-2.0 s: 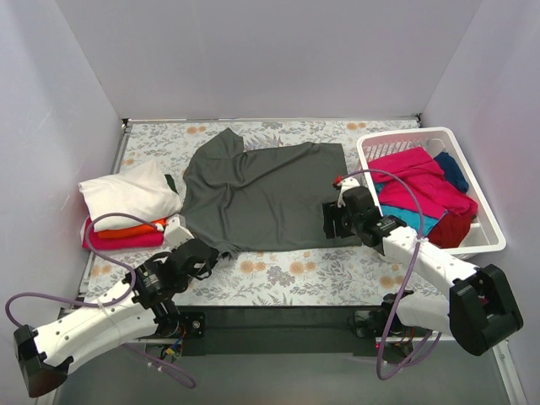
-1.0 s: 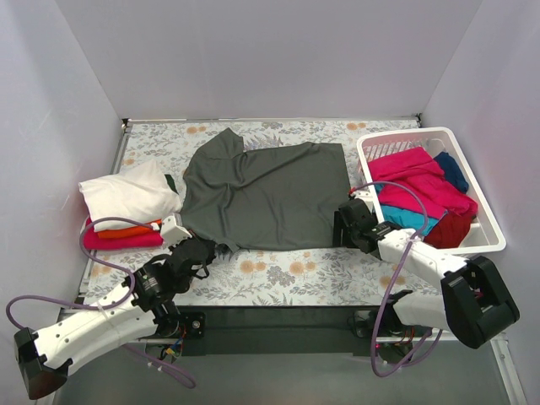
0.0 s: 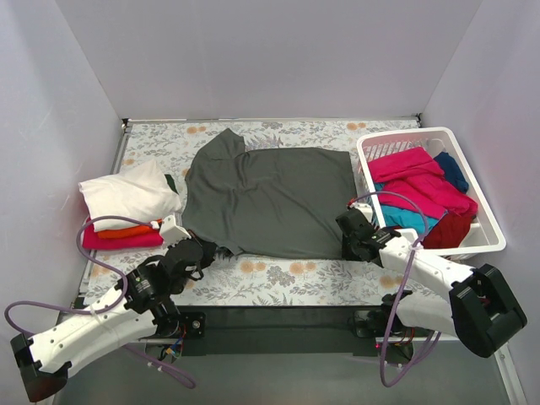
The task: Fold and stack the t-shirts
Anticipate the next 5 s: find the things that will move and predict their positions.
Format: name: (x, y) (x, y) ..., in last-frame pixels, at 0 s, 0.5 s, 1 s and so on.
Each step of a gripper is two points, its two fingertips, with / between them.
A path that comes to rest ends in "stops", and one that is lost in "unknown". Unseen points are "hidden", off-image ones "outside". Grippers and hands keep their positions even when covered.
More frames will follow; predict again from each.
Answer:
robot's left gripper: (212, 244)/(215, 243) (215, 240)/(218, 238) (216, 214)/(220, 213) (218, 203)/(221, 202) (215, 193)/(218, 192) (214, 187)/(217, 186) (224, 178)/(235, 176) (216, 180)/(237, 177) (220, 213)/(240, 206) (210, 219)/(230, 209) (207, 219)/(226, 209)
robot's right gripper: (347, 254)/(349, 254) (349, 263)/(352, 263) (343, 239)/(346, 239) (347, 232)/(350, 231) (345, 221)/(348, 220) (343, 218)/(346, 217) (341, 218)/(345, 218) (332, 208)/(349, 205) (334, 217)/(349, 215) stops

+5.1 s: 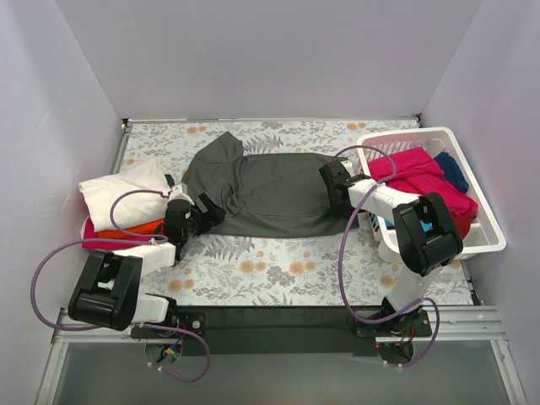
robot's left gripper: (204, 221)/(223, 211) (203, 222)/(222, 211) (201, 217)/(221, 207) (200, 218)/(220, 208) (198, 219)/(218, 209) (205, 203)/(226, 195) (230, 196)/(251, 194) (230, 197)/(251, 197) (228, 195)/(249, 195) (238, 198)/(257, 199) (246, 198)/(264, 199)
robot's right gripper: (344, 213)/(359, 211) (346, 204)/(361, 201) (344, 221)/(357, 219) (353, 223)/(358, 222) (356, 220)/(361, 219) (328, 208)/(340, 205) (321, 206)/(333, 204) (323, 212)/(335, 210) stops

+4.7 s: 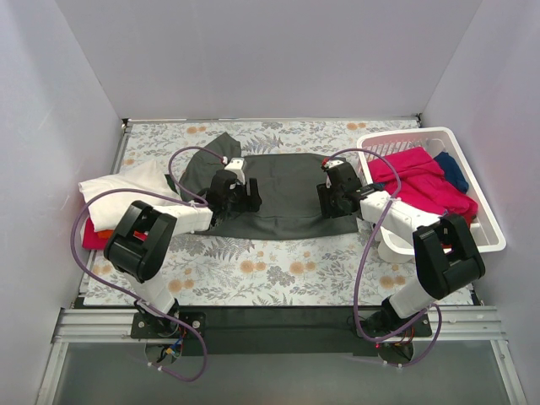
dark grey t-shirt: (264, 193) (264, 193) (264, 193) (263, 193) (264, 199) (268, 209) (270, 218) stops
robot's left gripper: (242, 199)/(261, 201) (245, 195)/(266, 197) (233, 192)/(257, 190) (220, 215)/(244, 210) (216, 221)/(239, 214) (220, 227)/(240, 219) (224, 241)/(242, 232) (223, 208)/(248, 199) (223, 157)/(248, 150) (221, 148)/(241, 146) (227, 152)/(236, 152)
robot's right gripper: (323, 213)/(335, 210) (324, 214)/(336, 211) (325, 215)/(337, 212) (324, 221)/(336, 219) (325, 224)/(340, 223) (331, 239)/(346, 238) (332, 250)/(348, 250) (330, 222)/(348, 221) (319, 192)/(336, 189) stops

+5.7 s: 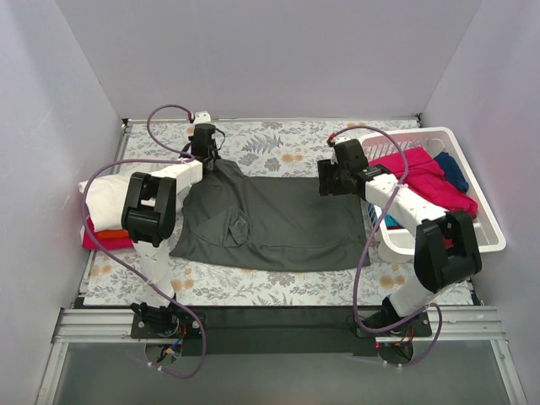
dark grey t-shirt: (268, 221) (267, 221) (266, 221) (265, 222) (265, 222) (265, 222) (265, 225) (265, 228) (265, 231) stops
robot's left gripper: (206, 152)/(209, 151) (203, 152)/(206, 151) (193, 159)/(196, 159) (188, 160)/(191, 159) (189, 159)/(192, 158) (190, 159)/(193, 158) (194, 154)/(198, 154) (192, 175)/(195, 174) (186, 195)/(189, 193) (182, 212)/(185, 210) (168, 209)/(179, 201)
robot's right gripper: (321, 190)/(338, 188) (331, 176)/(348, 174) (333, 179)/(348, 177) (330, 179)/(345, 177) (329, 179)/(340, 178) (333, 178)/(335, 178) (341, 187)/(343, 187) (345, 196)/(347, 196) (348, 210)/(351, 210) (350, 215)/(352, 215) (347, 216)/(361, 215)

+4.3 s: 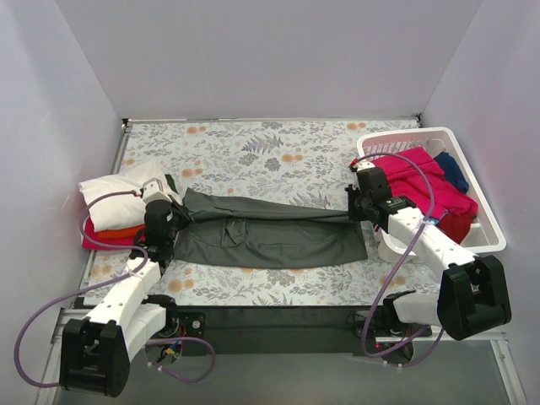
dark grey t-shirt: (266, 233) (266, 234) (266, 234) (267, 235) (267, 236) (267, 237) (267, 236) (268, 233) (277, 223) (276, 228) (275, 227)
robot's left gripper: (184, 208)/(187, 207) (170, 214)/(181, 207) (190, 205)/(203, 198) (229, 205)/(244, 202) (226, 229)/(241, 226) (219, 226)/(236, 222) (219, 223)/(239, 219) (221, 218)/(241, 214) (243, 191)/(262, 190) (249, 179)/(268, 179) (230, 161)/(252, 158)
robot's right gripper: (349, 212)/(352, 212) (348, 219)/(360, 218) (344, 214)/(358, 212) (344, 230)/(351, 229) (339, 245)/(347, 244) (336, 226)/(348, 224) (334, 232)/(345, 229) (337, 229)/(349, 228) (329, 242)/(341, 240) (320, 269)/(331, 267) (314, 252)/(326, 249)

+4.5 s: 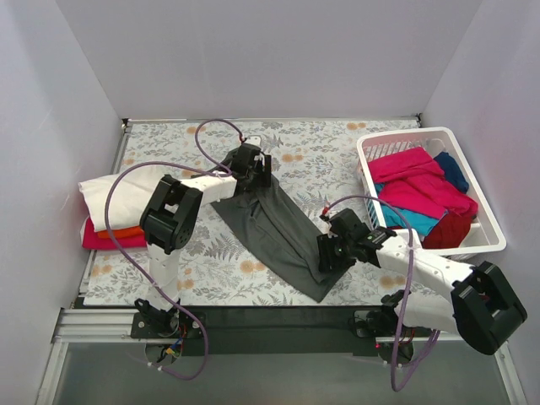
robot's left gripper: (249, 179)/(268, 179) (234, 158)/(256, 156) (219, 187)/(237, 182) (228, 187)/(242, 185) (237, 185)/(242, 184) (234, 197)/(237, 197) (227, 202)/(232, 202) (225, 197)/(235, 197) (221, 197)/(233, 194) (221, 192)/(233, 188) (222, 192)/(234, 188)
robot's right gripper: (319, 268)/(330, 265) (314, 251)/(326, 248) (308, 264)/(319, 259) (306, 267)/(316, 261) (307, 272)/(318, 267) (307, 273)/(317, 268) (307, 273)/(317, 268) (305, 271)/(316, 266) stops

